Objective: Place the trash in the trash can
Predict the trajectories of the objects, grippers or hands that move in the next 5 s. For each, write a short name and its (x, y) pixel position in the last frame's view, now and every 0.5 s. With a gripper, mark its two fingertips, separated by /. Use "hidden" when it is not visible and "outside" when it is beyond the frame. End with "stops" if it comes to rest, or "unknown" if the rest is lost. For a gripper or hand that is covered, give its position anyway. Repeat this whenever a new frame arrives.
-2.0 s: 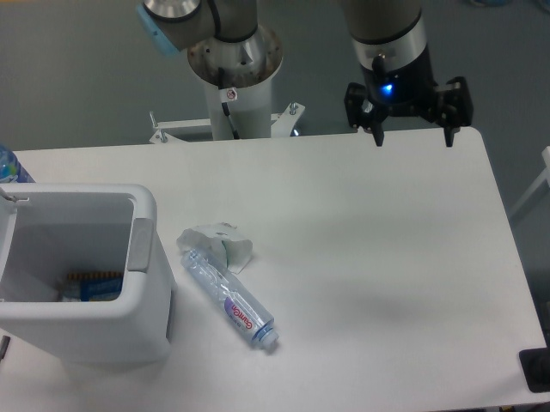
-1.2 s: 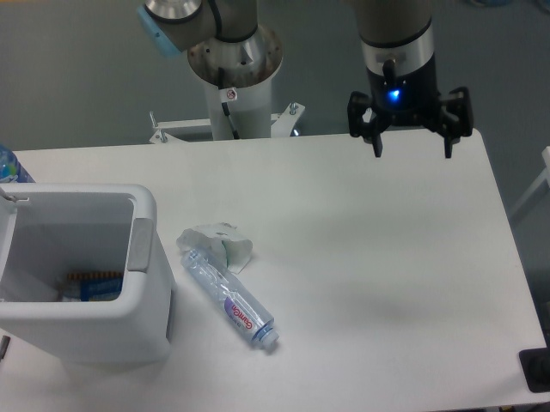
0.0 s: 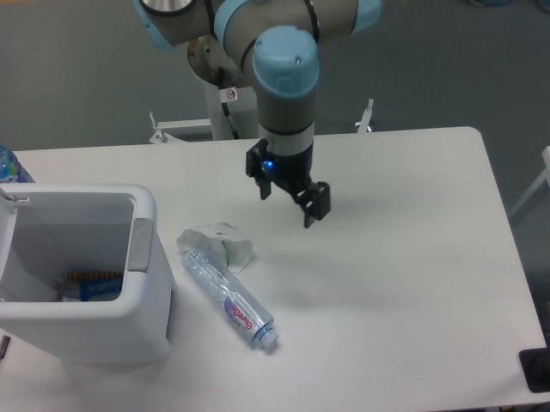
crumpled white plastic wrapper: (217, 246) (217, 246) (217, 246) (217, 246) (218, 246) (219, 246) (226, 232) (255, 211) (277, 202) (249, 216) (182, 227)
gripper: (306, 223)/(267, 197) (272, 236)/(240, 205) (247, 244)/(220, 210) (240, 254)/(213, 221) (233, 247)/(219, 231) (231, 231)/(231, 231) (233, 213)/(233, 213) (260, 182)/(260, 182) (291, 169)/(291, 169) (252, 176)/(252, 176) (193, 184)/(193, 184)

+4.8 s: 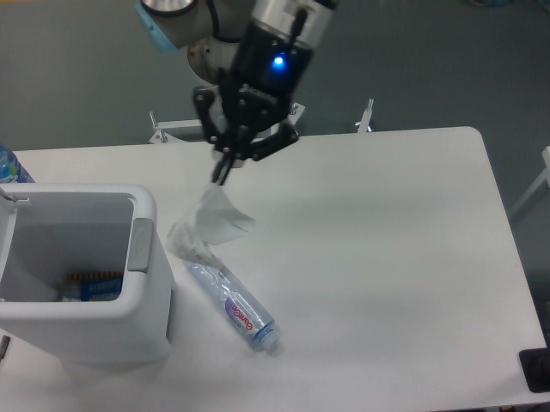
crumpled white plastic wrapper: (208, 226) (131, 229) (107, 239) (91, 252) (104, 279) stops
gripper: (217, 182)/(217, 182) (143, 186)/(143, 186) (89, 196)/(89, 196) (115, 216)/(47, 180) (127, 218)/(58, 186) (262, 246)/(195, 240) (356, 245)/(298, 253) (373, 263)/(321, 278) (347, 293)/(301, 310) (328, 312)/(283, 330) (299, 324)/(255, 344)

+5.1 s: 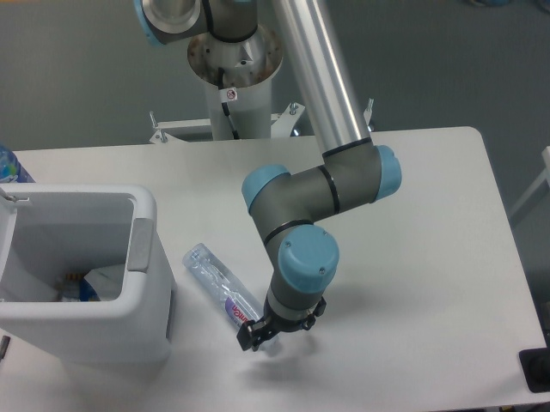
clear plastic water bottle: (229, 296) (229, 296) (229, 296) (229, 296) (229, 296) (230, 296) (231, 295) (236, 295) (254, 296) (316, 297) (316, 271)
gripper: (297, 325)/(253, 344) (298, 333)/(256, 357) (289, 340)/(262, 356) (289, 340)/(263, 355) (284, 341)/(262, 354) (284, 339)/(261, 352) (281, 341)/(265, 350) (279, 344)/(271, 349) (295, 345)/(286, 349) (389, 330)/(377, 336) (391, 288)/(378, 292)

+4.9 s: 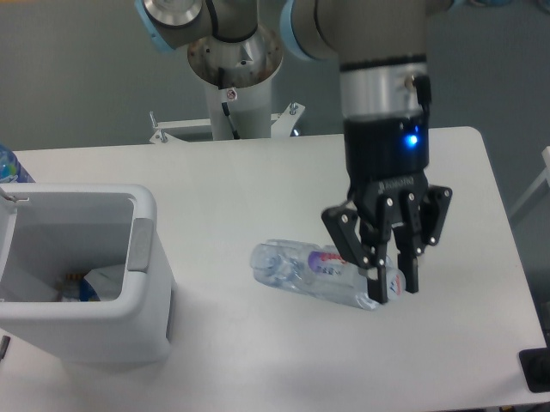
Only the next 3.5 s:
clear plastic water bottle: (325, 274) (245, 253) (160, 239) (98, 253) (91, 266) (98, 281) (95, 285) (90, 286)
gripper: (396, 291)/(383, 295) (329, 255)/(315, 258) (207, 259)/(192, 259) (115, 285)/(98, 285) (136, 288)/(55, 283) (205, 277)/(121, 276) (380, 233)/(304, 258) (433, 174)/(363, 193)

